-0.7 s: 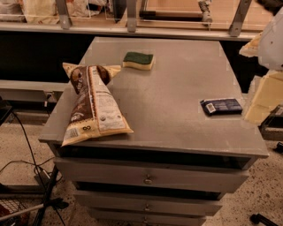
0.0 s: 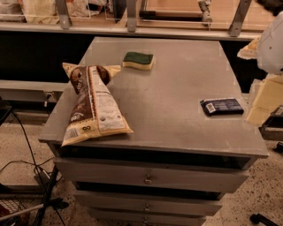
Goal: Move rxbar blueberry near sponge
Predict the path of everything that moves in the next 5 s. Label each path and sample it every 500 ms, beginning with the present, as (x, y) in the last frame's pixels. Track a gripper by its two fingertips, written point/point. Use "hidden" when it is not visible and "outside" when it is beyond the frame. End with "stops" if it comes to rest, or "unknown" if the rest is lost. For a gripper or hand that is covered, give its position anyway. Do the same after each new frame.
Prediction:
dark blue rxbar blueberry bar: (222, 107) (222, 107) (222, 107) (222, 107) (222, 107) (222, 107) (224, 109) (226, 101) (229, 77) (210, 56) (201, 49)
robot gripper with yellow fingers: (238, 55)/(250, 125) (231, 63)/(253, 127) (224, 71)/(252, 128) (219, 77)/(248, 128) (217, 81)/(245, 129) (217, 94)/(232, 121) (219, 98)/(228, 117) (221, 91)/(229, 108) (224, 67)/(233, 84) (207, 46)/(214, 64) (197, 39)/(204, 57)

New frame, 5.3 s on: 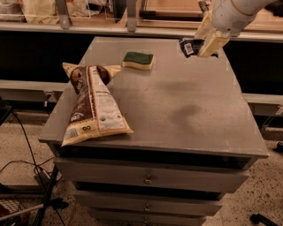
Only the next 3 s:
dark blue rxbar blueberry bar: (199, 48) (193, 48) (180, 46) (170, 55) (160, 64) (153, 71) (154, 73)
robot gripper with yellow fingers: (195, 38)/(202, 56) (189, 39)/(196, 56) (176, 37)/(183, 54) (165, 40)/(173, 60) (154, 43)/(163, 67) (149, 41)/(162, 73) (156, 30)/(176, 78)

